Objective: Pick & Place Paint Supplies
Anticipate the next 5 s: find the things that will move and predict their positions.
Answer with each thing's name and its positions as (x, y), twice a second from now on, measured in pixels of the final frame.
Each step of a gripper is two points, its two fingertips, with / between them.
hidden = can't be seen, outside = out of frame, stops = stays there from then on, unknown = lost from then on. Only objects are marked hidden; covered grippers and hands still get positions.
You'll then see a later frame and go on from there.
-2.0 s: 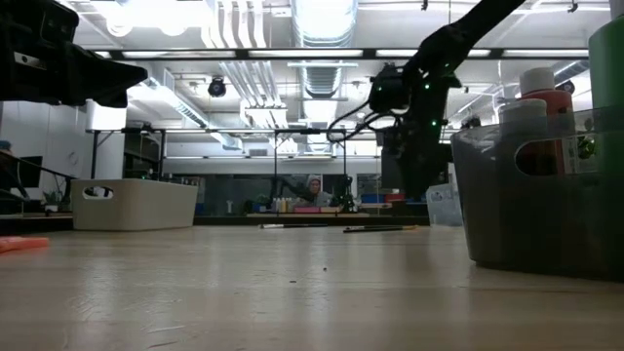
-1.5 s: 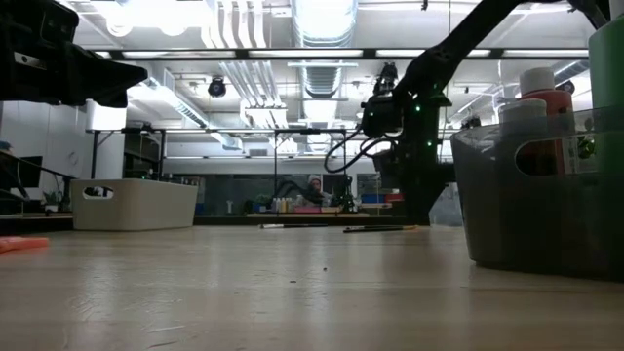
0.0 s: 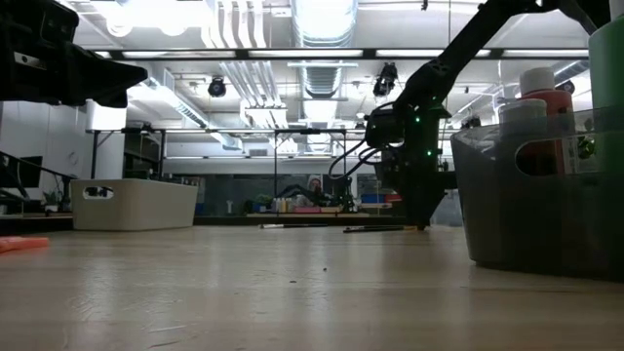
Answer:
black paintbrush with orange bristles: (381, 230) (379, 230) (376, 229) (374, 215) (372, 163) (422, 136) hidden hidden hidden hidden hidden
robot's right gripper: (421, 233)/(414, 231) (419, 233)/(418, 233) (418, 232)/(417, 232) (409, 219)/(409, 219) (403, 177)/(403, 177) (458, 133)/(458, 133) (507, 151)/(507, 151) (519, 174)/(519, 174) (523, 179)/(522, 179) (525, 180)/(525, 180) (528, 182)/(525, 179)

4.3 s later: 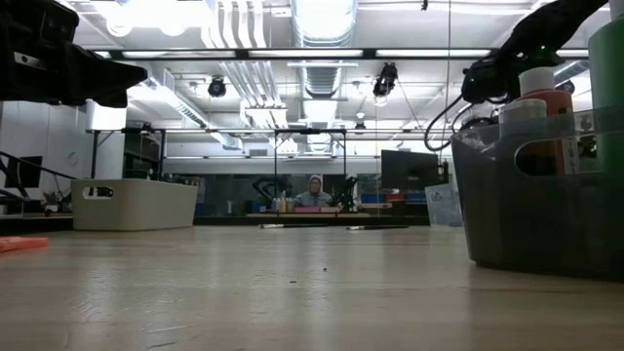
robot's right gripper: (524, 180)/(524, 179) (525, 180)/(524, 180) (529, 183)/(525, 179) (522, 171)/(519, 168) (474, 143)/(472, 140) (428, 160)/(423, 158) (400, 177)/(395, 177) (375, 189)/(370, 190) (362, 204)/(356, 207) (359, 216)/(353, 218) (360, 225)/(355, 227)

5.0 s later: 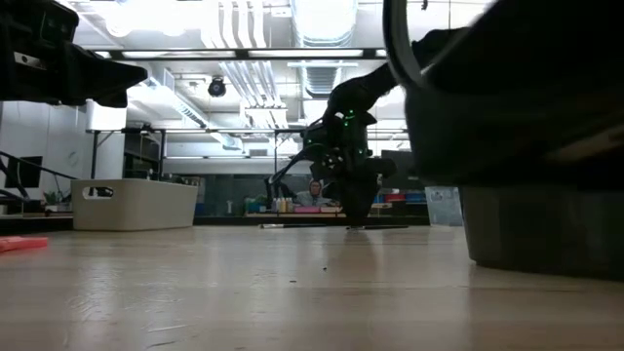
black paintbrush with silver ferrule: (377, 227) (377, 227) (377, 227) (377, 227) (378, 226) (379, 224) (380, 216) (384, 169) (423, 137) (469, 143) hidden
robot's right gripper: (361, 225)/(355, 227) (360, 228)/(354, 230) (361, 231)/(355, 232) (361, 233)/(356, 233) (358, 233)/(357, 233) (357, 230)/(357, 230) (358, 216)/(358, 216) (358, 169)/(358, 169) (399, 128)/(399, 128) (445, 141)/(445, 141) (461, 177)/(461, 176)

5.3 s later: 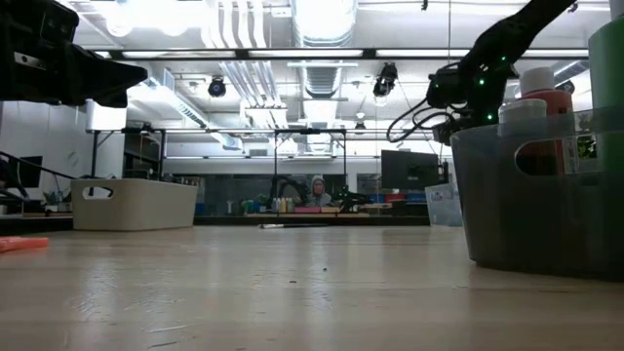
robot's right gripper: (468, 188)/(468, 188) (468, 198)/(468, 198) (462, 200)/(456, 196) (434, 172)/(433, 169) (352, 113)/(360, 119) (305, 151)/(316, 155) (286, 187)/(298, 189) (281, 205)/(293, 207) (276, 206)/(287, 212) (277, 191)/(288, 193) (271, 163)/(281, 166)

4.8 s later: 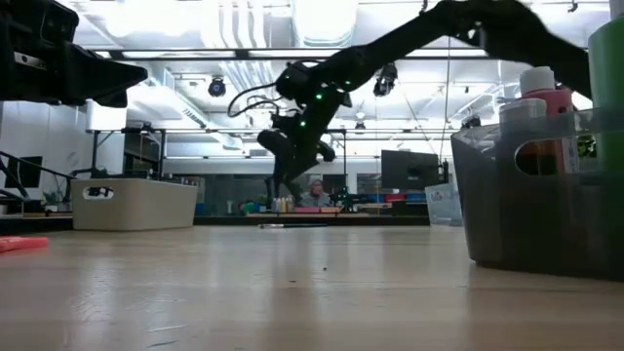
robot's left gripper: (146, 75)/(146, 75) (146, 75)/(146, 75) (146, 75)/(146, 75) (146, 75)/(146, 75) (146, 75)/(146, 75) (146, 75)/(146, 75) (146, 75)/(146, 75) (151, 54)/(151, 54) (152, 26)/(152, 26) (183, 18)/(183, 18) (202, 72)/(202, 72)
robot's right gripper: (276, 178)/(286, 178) (299, 172)/(309, 175) (304, 175)/(312, 180) (300, 179)/(307, 184) (314, 152)/(320, 157) (327, 137)/(332, 141) (322, 124)/(327, 127) stops

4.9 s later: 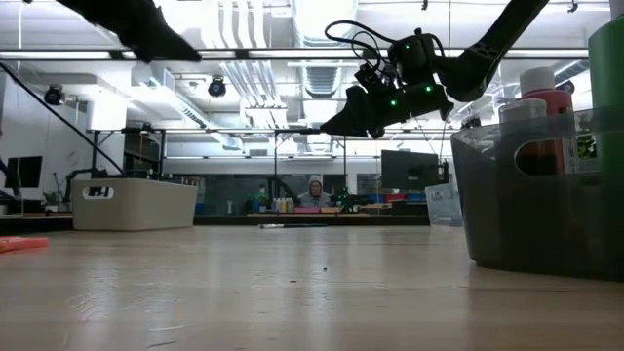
robot's left gripper: (201, 60)/(201, 60) (204, 113)/(204, 113) (219, 129)/(219, 129) (214, 144)/(214, 144) (244, 168)/(244, 168) (268, 198)/(268, 198) (266, 214)/(266, 214) (266, 219)/(266, 219) (267, 219)/(267, 219) (277, 203)/(277, 203) (280, 228)/(280, 228)

